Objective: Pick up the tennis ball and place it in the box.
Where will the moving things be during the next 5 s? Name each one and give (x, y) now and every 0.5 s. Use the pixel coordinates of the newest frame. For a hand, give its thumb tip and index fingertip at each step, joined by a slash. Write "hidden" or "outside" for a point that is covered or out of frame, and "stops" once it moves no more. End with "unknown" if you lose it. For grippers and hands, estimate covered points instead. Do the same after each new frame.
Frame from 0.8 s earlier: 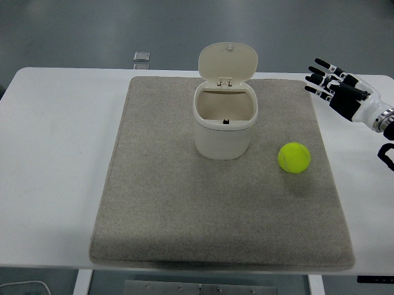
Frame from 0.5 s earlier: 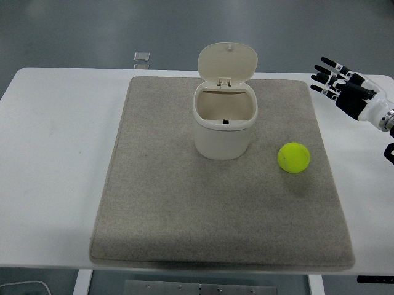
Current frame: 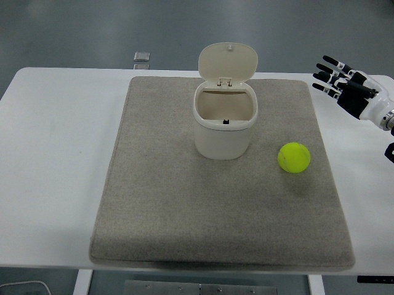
black and white robot hand: (318, 73)/(324, 57) (322, 74)/(330, 56) (340, 90)/(346, 62) (343, 110)/(336, 73) (327, 137)/(309, 94) (315, 163)/(291, 122) (309, 169)/(285, 130) (304, 174)/(281, 136) (301, 173)/(278, 137) (297, 173)/(276, 143) (295, 170)/(276, 143)

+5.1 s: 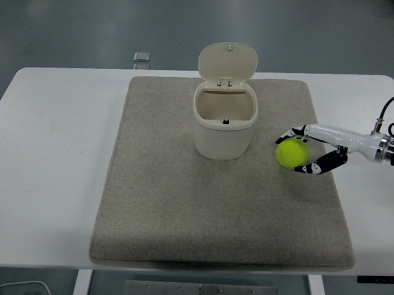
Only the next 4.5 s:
yellow tennis ball: (292, 153) (292, 118) (257, 99) (230, 90) (232, 95) (227, 112) (229, 117) (231, 119) stops
black and white robot hand: (295, 169)/(276, 143) (296, 137)/(275, 107) (262, 119)/(239, 87) (233, 109)/(213, 77) (234, 113)/(215, 81) (239, 119)/(216, 74) (271, 107)/(252, 62) (304, 86)/(296, 49) (300, 75)/(301, 52) (300, 68)/(302, 53)

